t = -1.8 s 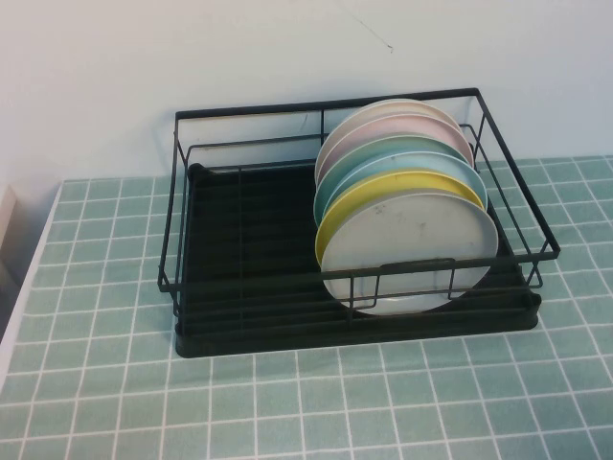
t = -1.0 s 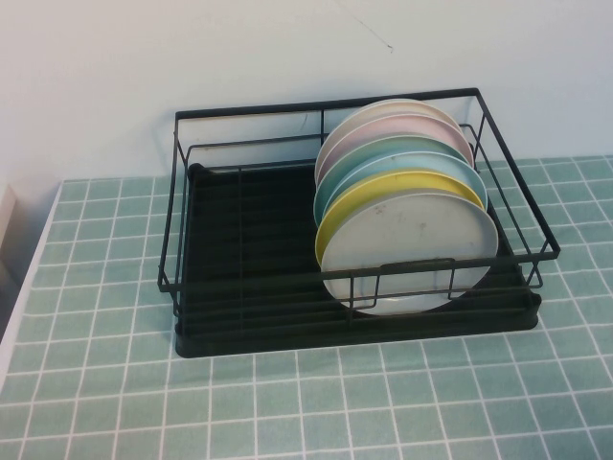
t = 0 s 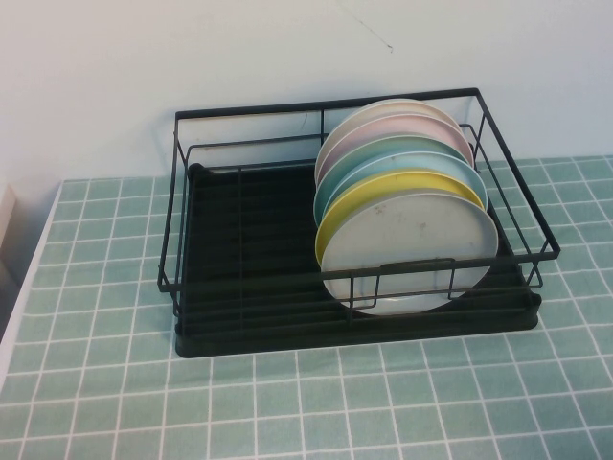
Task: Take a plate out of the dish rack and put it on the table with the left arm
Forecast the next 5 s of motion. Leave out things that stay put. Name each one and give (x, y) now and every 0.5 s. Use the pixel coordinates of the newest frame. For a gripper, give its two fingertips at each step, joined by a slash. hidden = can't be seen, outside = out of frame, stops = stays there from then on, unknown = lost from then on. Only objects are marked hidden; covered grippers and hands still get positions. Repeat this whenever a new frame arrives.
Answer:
robot's left gripper: outside outside outside outside outside outside outside outside (143, 115)/(143, 115) (267, 165)/(288, 173) (345, 197)/(366, 214)

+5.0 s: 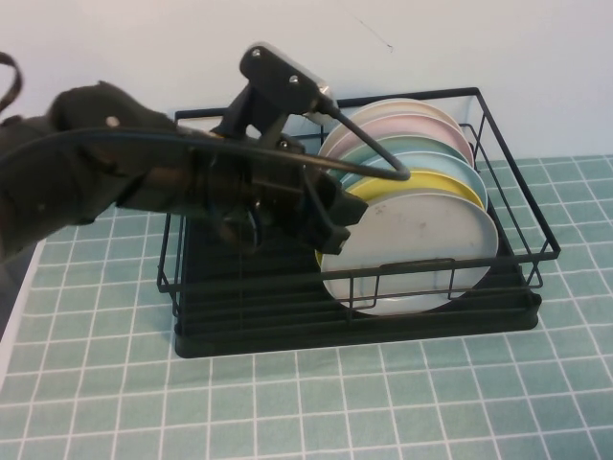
grey plate: (409, 252) (410, 252) (417, 233) (439, 239) (420, 356) (410, 395) (424, 411) (427, 415) stops
robot's left gripper: (345, 197)/(366, 214) (359, 215)/(379, 229) (365, 199)/(377, 208) (368, 93)/(373, 96) (324, 374)/(329, 375) (335, 375)/(348, 373) (308, 291)/(336, 290) (86, 295)/(87, 295) outside (54, 457)/(54, 457) outside

